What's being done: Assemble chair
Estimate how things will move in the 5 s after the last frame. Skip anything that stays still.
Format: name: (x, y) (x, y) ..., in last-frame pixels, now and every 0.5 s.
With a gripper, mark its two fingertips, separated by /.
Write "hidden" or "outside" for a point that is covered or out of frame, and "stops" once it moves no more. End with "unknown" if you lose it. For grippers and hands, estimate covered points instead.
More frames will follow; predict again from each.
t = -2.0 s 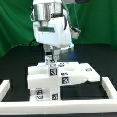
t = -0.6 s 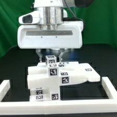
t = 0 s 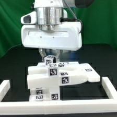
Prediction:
white tagged cube nut: (50, 61) (50, 61) (50, 61) (51, 61) (50, 62) (49, 62) (49, 62) (49, 62) (49, 62) (49, 62) (47, 62)
white chair assembly: (57, 79) (57, 80) (57, 80) (57, 80) (56, 80) (55, 81) (54, 81) (54, 81) (53, 81) (53, 81) (52, 81)
gripper: (47, 62)/(54, 62) (48, 61)/(51, 63) (43, 60)/(57, 63) (39, 61)/(59, 61) (43, 62)/(58, 62) (47, 62)/(55, 63) (48, 62)/(51, 64) (42, 62)/(54, 64) (38, 62)/(56, 63) (43, 63)/(57, 64) (47, 63)/(54, 64)

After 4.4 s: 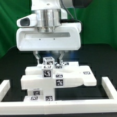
white chair assembly: (53, 81) (52, 81) (51, 81) (49, 82) (48, 82) (48, 82) (48, 82) (48, 82) (49, 82) (48, 82) (47, 83)
gripper: (42, 64)/(57, 63) (46, 63)/(54, 64) (51, 64)/(53, 66) (53, 63)/(52, 66) (54, 64)/(51, 66) (46, 61)/(50, 66) (41, 62)/(54, 65) (44, 63)/(53, 64) (45, 63)/(50, 65) (49, 63)/(49, 65) (49, 63)/(45, 66)

